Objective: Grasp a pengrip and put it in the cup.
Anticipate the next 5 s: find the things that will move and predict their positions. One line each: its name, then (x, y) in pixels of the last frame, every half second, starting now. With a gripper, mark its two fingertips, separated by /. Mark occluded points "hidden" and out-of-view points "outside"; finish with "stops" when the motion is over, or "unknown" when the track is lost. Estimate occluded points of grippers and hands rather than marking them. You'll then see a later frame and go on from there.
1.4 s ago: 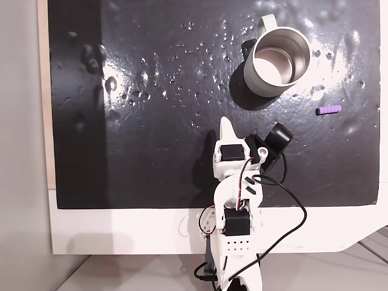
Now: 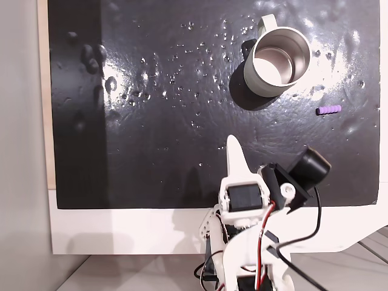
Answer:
purple pen grip: (329, 110) (329, 110) (329, 110) (329, 110) (329, 110) (329, 110) (330, 110) (330, 120) (359, 113) (366, 102) (316, 55)
gripper: (234, 137)/(234, 137) (273, 154)/(273, 154) (328, 141)/(331, 136) (338, 131)/(351, 103) (338, 125)/(348, 99) (337, 121)/(341, 97) (332, 121)/(334, 99) (329, 124)/(329, 122) (361, 115)/(361, 113) (369, 102)/(370, 101) (319, 51)/(319, 49)

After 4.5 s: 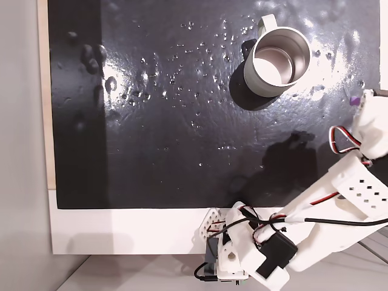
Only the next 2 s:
purple pen grip: (366, 102) (316, 55) (290, 53) (285, 64) (282, 72)
gripper: (369, 102)/(370, 101) (319, 51)/(319, 49) (293, 50)/(294, 46) (291, 62)/(300, 10) (293, 63)/(303, 10)

